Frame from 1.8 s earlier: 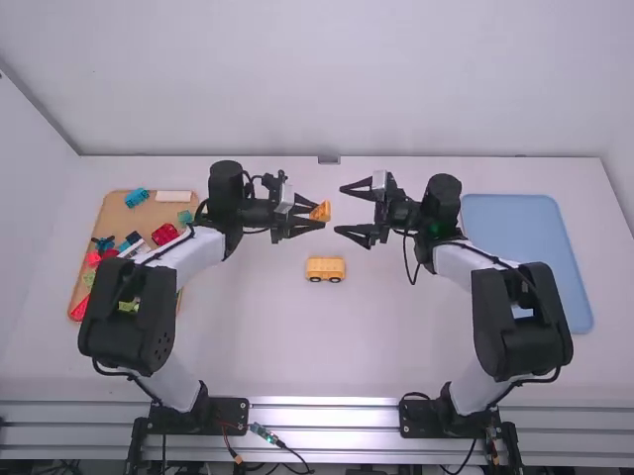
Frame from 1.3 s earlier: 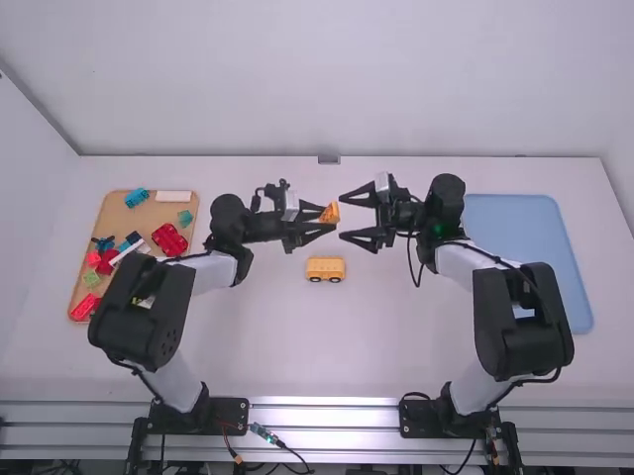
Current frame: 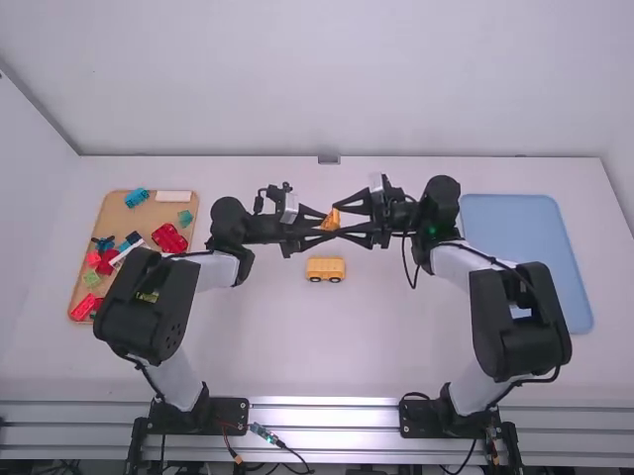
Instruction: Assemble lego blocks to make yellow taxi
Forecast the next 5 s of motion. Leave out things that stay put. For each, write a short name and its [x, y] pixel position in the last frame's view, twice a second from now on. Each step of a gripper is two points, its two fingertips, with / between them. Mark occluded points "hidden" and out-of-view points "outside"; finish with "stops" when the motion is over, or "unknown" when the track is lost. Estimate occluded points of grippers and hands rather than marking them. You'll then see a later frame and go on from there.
yellow lego roof piece: [330, 220] [330, 220] [329, 220] [328, 219] [324, 221] [309, 237] [295, 253] [283, 267] [282, 270] stops
robot's left gripper: [333, 220]/[334, 231] [334, 220]/[334, 231] [334, 219]/[334, 231] [322, 206]/[323, 243] [255, 193]/[269, 208] [228, 192]/[240, 225] [192, 187]/[205, 223] [194, 194]/[207, 229] stops
robot's right gripper: [334, 232]/[333, 208] [332, 230]/[331, 212] [332, 227]/[331, 215] [330, 221]/[331, 209] [321, 218]/[326, 211] [306, 225]/[311, 215] [284, 256]/[285, 246] [281, 266]/[281, 256] [277, 269]/[277, 259] stops

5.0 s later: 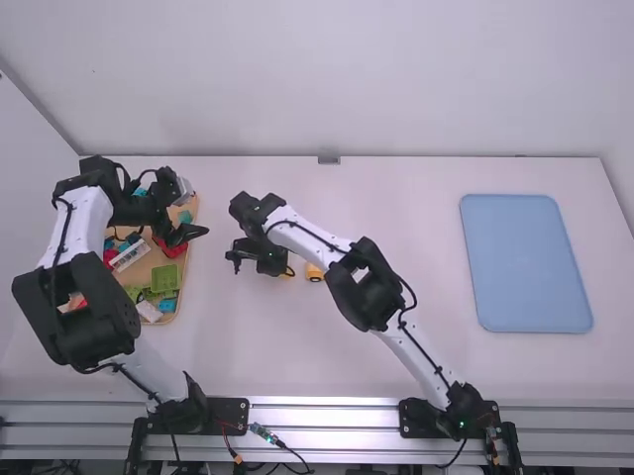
robot's left gripper: [194, 195]/[207, 230] [194, 195]/[207, 230] [194, 193]/[207, 229] [205, 192]/[216, 228] [224, 192]/[232, 229] [223, 194]/[231, 231] [232, 206]/[241, 242] [286, 238]/[284, 277] [287, 241]/[293, 279] [284, 257]/[289, 288] [283, 256]/[287, 284]
robot's right gripper: [275, 272]/[275, 262] [275, 280]/[276, 245] [279, 241]/[282, 205] [321, 187]/[336, 151] [340, 170]/[364, 138] [327, 188]/[352, 163] [324, 202]/[348, 173] [352, 254]/[375, 222] [344, 281]/[354, 244] [326, 286]/[333, 250] [328, 290]/[331, 255]

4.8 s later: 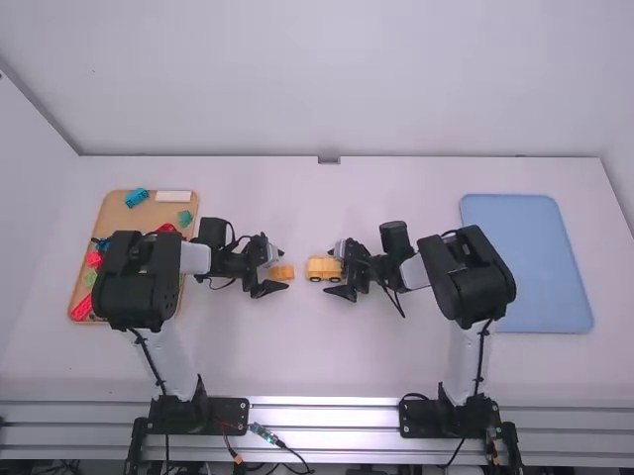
yellow lego roof piece: [281, 272] [281, 272] [281, 272] [283, 270] [287, 266] [292, 262] [299, 260] [310, 261] [314, 262] [318, 266] [321, 270]
robot's left gripper: [284, 254]/[288, 286] [285, 257]/[288, 285] [285, 262]/[287, 282] [285, 267]/[286, 278] [285, 268]/[286, 275] [291, 253]/[292, 262] [297, 256]/[298, 265] [316, 258]/[316, 268] [316, 257]/[317, 266] [322, 261]/[322, 271] [325, 267]/[326, 276]
robot's right gripper: [324, 288]/[329, 253] [330, 289]/[333, 254] [328, 291]/[330, 256] [329, 290]/[331, 255] [327, 287]/[330, 251] [318, 285]/[324, 250] [320, 282]/[326, 252] [323, 284]/[325, 256] [322, 282]/[323, 262] [323, 285]/[323, 264] [325, 289]/[324, 268]

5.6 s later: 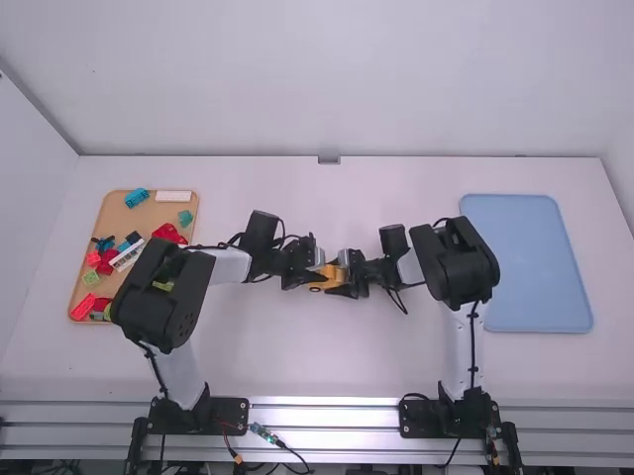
robot's left gripper: [326, 267]/[327, 276] [328, 268]/[328, 277] [330, 268]/[330, 278] [332, 268]/[333, 278] [332, 269]/[332, 279] [331, 269]/[332, 279] [330, 269]/[331, 286] [323, 264]/[325, 283] [297, 238]/[307, 274] [255, 215]/[270, 249] [256, 218]/[271, 252]

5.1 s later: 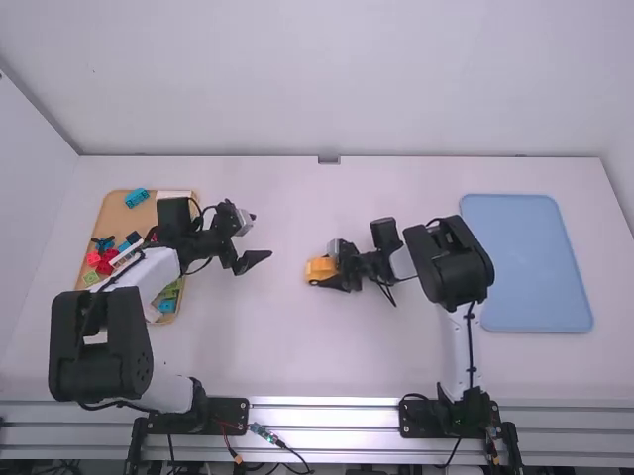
yellow lego roof piece: [321, 264] [391, 230] [496, 232] [512, 247] [515, 257] [516, 259] [516, 259] [516, 259] hidden [516, 259] [516, 259]
yellow lego car base with wheels: [324, 272] [393, 238] [498, 239] [510, 251] [511, 259] [511, 261] [511, 261] [511, 261] hidden [511, 261] [511, 261]
robot's left gripper: [256, 218]/[271, 252] [254, 216]/[270, 250] [253, 211]/[270, 245] [254, 211]/[270, 246] [254, 211]/[270, 246] [254, 211]/[270, 246] [245, 211]/[272, 233] [238, 202]/[272, 218] [205, 208]/[235, 212] [205, 251]/[221, 252] [214, 288]/[215, 288]
robot's right gripper: [317, 282]/[318, 263] [378, 240]/[388, 222] [481, 239]/[505, 232] [503, 247]/[525, 245] [499, 250]/[523, 249] [488, 256]/[523, 257] [487, 230]/[529, 237] [454, 215]/[497, 218] [438, 208]/[471, 209] [446, 210]/[465, 210] [452, 249]/[454, 249]

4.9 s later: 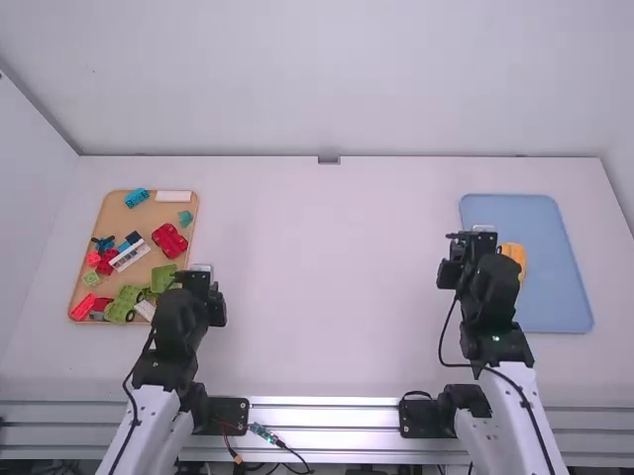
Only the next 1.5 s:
robot's left gripper: [212, 281]/[216, 282] [213, 287]/[213, 287] [207, 277]/[207, 277] [204, 272]/[204, 272]
robot's right gripper: [452, 239]/[457, 239] [449, 274]/[449, 274] [447, 282]/[447, 282] [453, 275]/[453, 275]

